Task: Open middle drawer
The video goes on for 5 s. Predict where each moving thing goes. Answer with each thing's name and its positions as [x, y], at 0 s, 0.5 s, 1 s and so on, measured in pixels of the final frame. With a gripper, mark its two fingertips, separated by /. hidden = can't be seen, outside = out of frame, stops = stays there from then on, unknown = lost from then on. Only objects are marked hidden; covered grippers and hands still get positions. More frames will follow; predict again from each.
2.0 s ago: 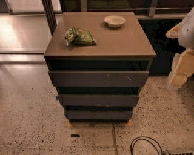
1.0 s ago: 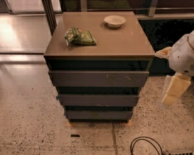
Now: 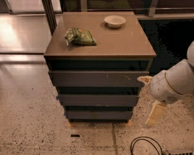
robot gripper: [137, 79]/[146, 127] [135, 82]/[142, 131] [128, 89]/[134, 136] [120, 94]/[126, 138] [117, 95]/[123, 134] [116, 99]/[121, 138] [110, 104]/[115, 141] [111, 102]/[113, 138] [112, 101]/[112, 136] [110, 102]/[110, 137] [107, 102]/[108, 135]

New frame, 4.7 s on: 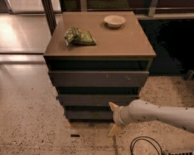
robot gripper: [109, 102]/[109, 137] [106, 102]/[107, 134] [107, 101]/[107, 131] [109, 98]/[107, 127] [110, 96]/[106, 125] [110, 95]/[106, 123] [109, 94]/[106, 121] [109, 93]/[105, 121] [109, 94]/[106, 120] [108, 90]/[104, 117] [107, 91]/[104, 118]

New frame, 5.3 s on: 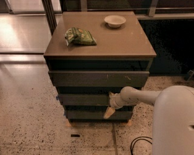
gray drawer: [99, 98] [99, 98] [99, 101] [99, 101] [99, 101] [99, 101] [99, 102] [99, 103] [99, 104] [99, 107] [99, 107]
robot gripper: [109, 92]/[105, 118] [108, 93]/[104, 119] [107, 95]/[104, 122] [107, 95]/[104, 122] [107, 96]/[104, 124] [107, 96]/[104, 124] [106, 97]/[104, 125] [106, 99]/[104, 127] [105, 101]/[104, 129] [104, 104]/[105, 134] [103, 106]/[105, 135]

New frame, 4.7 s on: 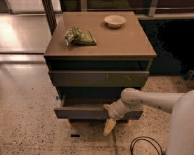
gray drawer: [99, 107] [99, 107] [99, 108] [99, 110] [99, 111] [99, 112] [99, 113] [99, 114] stops
robot gripper: [104, 106]/[105, 135] [103, 105]/[105, 134] [104, 107]/[105, 137] [104, 110]/[105, 140] [104, 111]/[105, 143] [105, 113]/[105, 146] [105, 117]/[106, 150] [104, 118]/[105, 151] [102, 117]/[104, 149] [101, 117]/[103, 149] [102, 121]/[104, 153]

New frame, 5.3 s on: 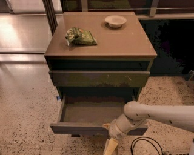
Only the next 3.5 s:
gray drawer: [99, 117] [99, 117] [99, 117] [99, 117] [99, 119] [99, 120] [99, 120] [99, 122]
robot gripper: [103, 125]/[105, 154] [102, 124]/[105, 154] [102, 122]/[104, 153] [101, 122]/[104, 153] [102, 127]/[105, 154] [102, 127]/[104, 154] [102, 127]/[104, 154] [102, 132]/[106, 154]

